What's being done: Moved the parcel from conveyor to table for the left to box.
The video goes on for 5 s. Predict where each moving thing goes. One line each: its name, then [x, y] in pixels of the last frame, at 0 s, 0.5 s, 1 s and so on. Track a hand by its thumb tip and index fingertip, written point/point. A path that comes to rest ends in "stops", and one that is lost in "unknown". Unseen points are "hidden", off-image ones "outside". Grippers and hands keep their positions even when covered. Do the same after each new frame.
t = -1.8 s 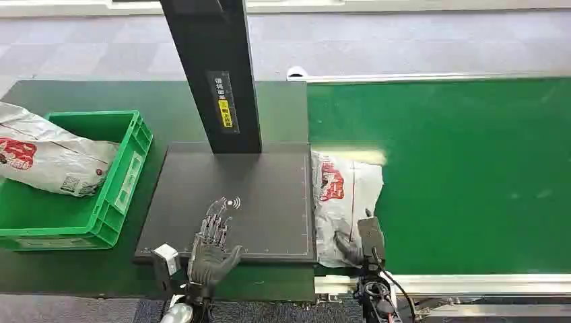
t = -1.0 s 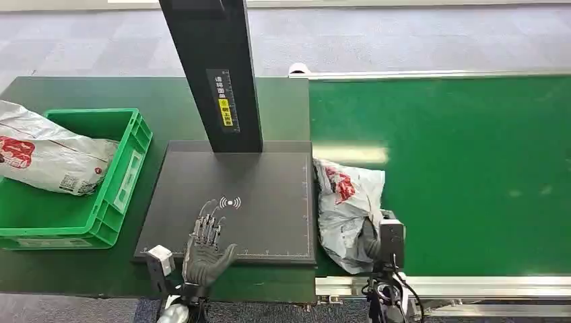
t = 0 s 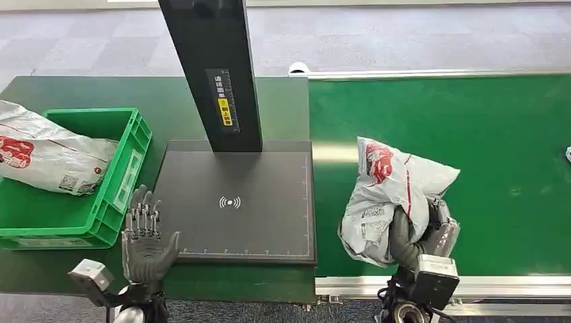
crumpled white parcel with red print: [394, 200] [327, 199] [260, 197] [259, 198] [257, 203] [261, 208] [266, 213] [272, 212] stops
left robot hand: [178, 232]/[159, 201] [178, 224]/[158, 192] [179, 216]/[157, 183] [182, 215]/[160, 183] [179, 220]/[157, 189] [196, 232]/[173, 197] [264, 246]/[244, 196] [284, 246]/[268, 193] [288, 245]/[273, 192] [288, 245]/[274, 193] [273, 231]/[263, 193]
right robot hand: [399, 207]/[428, 198] [338, 199]/[358, 186] [277, 190]/[287, 173] [269, 193]/[275, 169] [254, 210]/[278, 155] [304, 195]/[352, 148] [332, 186]/[387, 147] [349, 183]/[408, 146] [355, 183]/[415, 147] [355, 183]/[416, 147] [361, 186]/[418, 152]

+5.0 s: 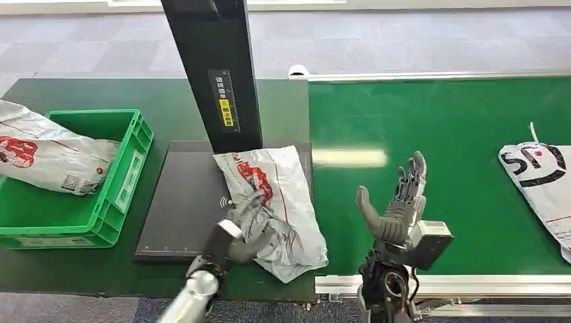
crumpled white parcel with red print: [274, 211] [274, 211] [274, 211] [274, 211] [274, 211] [274, 211] [275, 211] [275, 210] [277, 208] [267, 205] [246, 199]
flat white parcel with black SF logo: [570, 205] [570, 203] [564, 203] [557, 203] [550, 203] [543, 203] [537, 203] [530, 204] [523, 204] [516, 204] [509, 203]
left robot hand: [273, 231]/[263, 193] [200, 188]/[207, 179] [192, 186]/[200, 178] [217, 196]/[206, 164] [241, 207]/[216, 154] [260, 219]/[244, 167] [276, 229]/[267, 177] [276, 230]/[270, 179] [273, 220]/[262, 187] [257, 203]/[243, 189] [230, 187]/[217, 178]
right robot hand: [361, 186]/[418, 152] [389, 211]/[445, 182] [394, 213]/[451, 185] [394, 212]/[452, 184] [393, 210]/[450, 182] [385, 203]/[441, 175] [378, 198]/[433, 170] [374, 198]/[428, 169] [372, 197]/[425, 169] [375, 200]/[427, 172] [380, 205]/[433, 178]

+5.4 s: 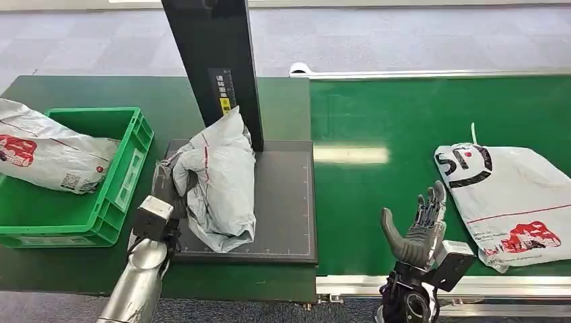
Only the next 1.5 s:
crumpled white parcel with red print: [214, 183] [191, 170] [128, 162] [64, 155]
flat white parcel with black SF logo: [503, 203] [496, 203] [488, 203] [481, 202]
left robot hand: [194, 175]/[181, 158] [163, 170]/[151, 149] [107, 161]/[94, 143] [52, 153]/[37, 137]
right robot hand: [385, 209]/[439, 181] [390, 211]/[444, 184] [394, 213]/[449, 185] [398, 215]/[453, 186]

